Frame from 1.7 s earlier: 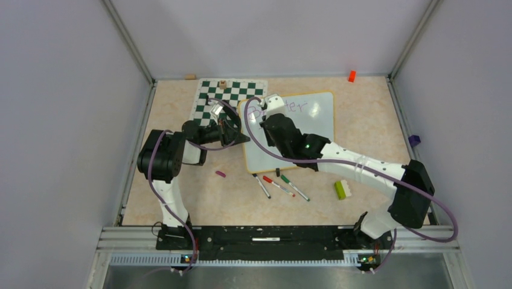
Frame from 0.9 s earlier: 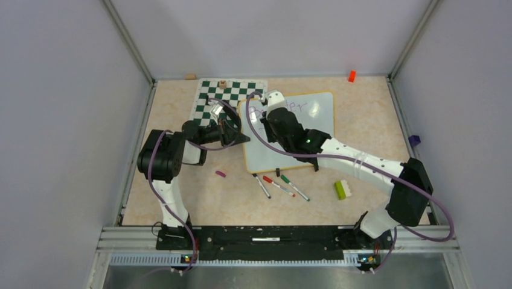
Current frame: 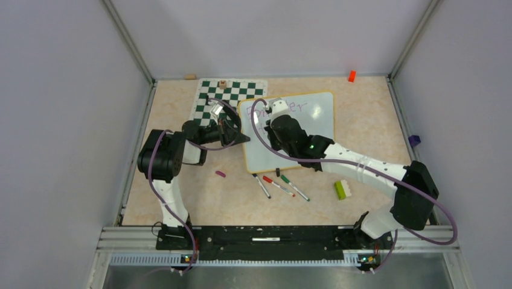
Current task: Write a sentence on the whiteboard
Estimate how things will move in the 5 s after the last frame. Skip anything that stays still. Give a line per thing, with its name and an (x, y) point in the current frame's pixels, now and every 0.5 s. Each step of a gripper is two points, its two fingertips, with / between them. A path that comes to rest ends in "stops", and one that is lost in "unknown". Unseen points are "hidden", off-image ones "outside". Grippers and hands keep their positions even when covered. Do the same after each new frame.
robot's right gripper: (270, 135)/(271, 134) (273, 133)/(274, 132) (275, 124)/(277, 124) (275, 124)/(276, 123) (275, 124)/(277, 123) (275, 128)/(277, 127) (275, 130)/(277, 129) (277, 134)/(279, 133) (283, 136)/(285, 135) (285, 132)/(287, 131) (284, 131)/(285, 130)

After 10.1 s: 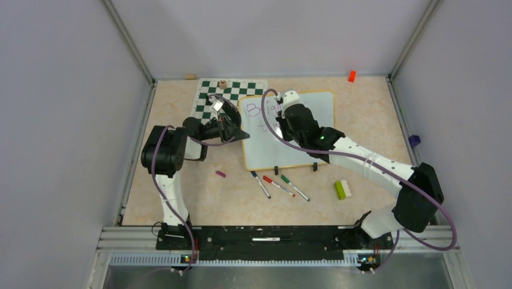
robot's right gripper: (282, 126)/(284, 125) (285, 124)/(286, 124) (287, 131)/(289, 131) (289, 130)/(290, 130) (291, 126)/(293, 125) (290, 128)/(292, 127) (293, 126)/(295, 125) (293, 122)/(295, 122) (291, 123)/(292, 123) (291, 128)/(292, 128) (295, 127)/(297, 127)

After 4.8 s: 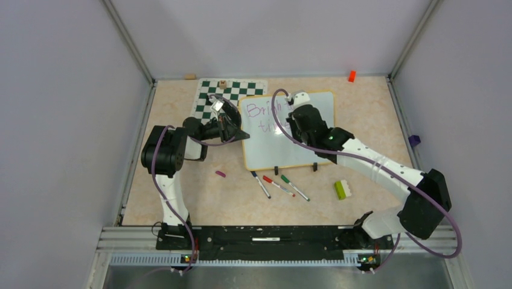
robot's right gripper: (294, 129)/(296, 128) (300, 120)/(302, 119) (299, 120)/(301, 119) (300, 120)/(301, 120) (298, 121)/(299, 120) (297, 124)/(298, 123) (300, 127)/(301, 126) (294, 130)/(295, 129) (278, 145)/(279, 144) stops

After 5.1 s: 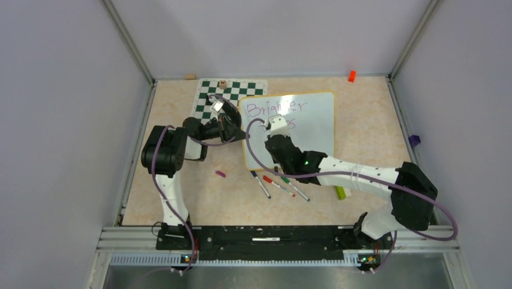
robot's right gripper: (276, 145)/(277, 145) (271, 146)/(272, 145) (273, 149)/(274, 148) (274, 148)/(275, 148) (275, 146)/(277, 145) (276, 142)/(278, 142) (279, 145)/(280, 144) (281, 144)/(282, 144) (282, 136)/(284, 135) (280, 136)/(282, 135) (283, 141)/(284, 140)

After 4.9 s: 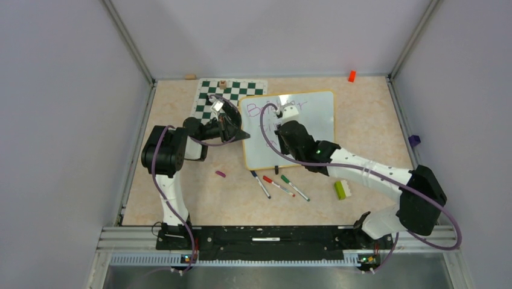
robot's right gripper: (282, 139)/(283, 138) (284, 148)/(285, 148) (284, 145)/(285, 145) (284, 141)/(286, 141) (286, 142)/(288, 141) (288, 147)/(290, 146) (290, 144)/(291, 143) stops

